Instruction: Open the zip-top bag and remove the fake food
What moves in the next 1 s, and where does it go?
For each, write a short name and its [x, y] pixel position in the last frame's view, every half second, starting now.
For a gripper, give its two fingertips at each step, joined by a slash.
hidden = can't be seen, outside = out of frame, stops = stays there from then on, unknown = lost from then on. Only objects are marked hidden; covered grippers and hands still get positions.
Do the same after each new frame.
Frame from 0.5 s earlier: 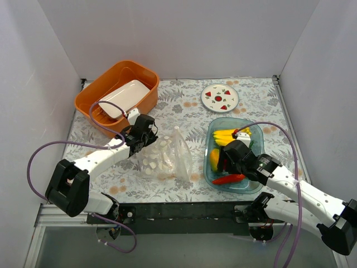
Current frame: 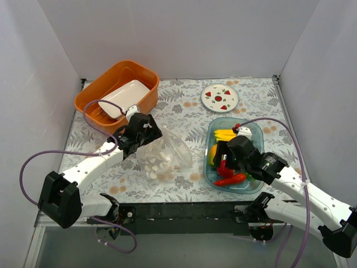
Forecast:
robot's right gripper: [214, 160]/[232, 161] [196, 139]/[213, 137] unknown

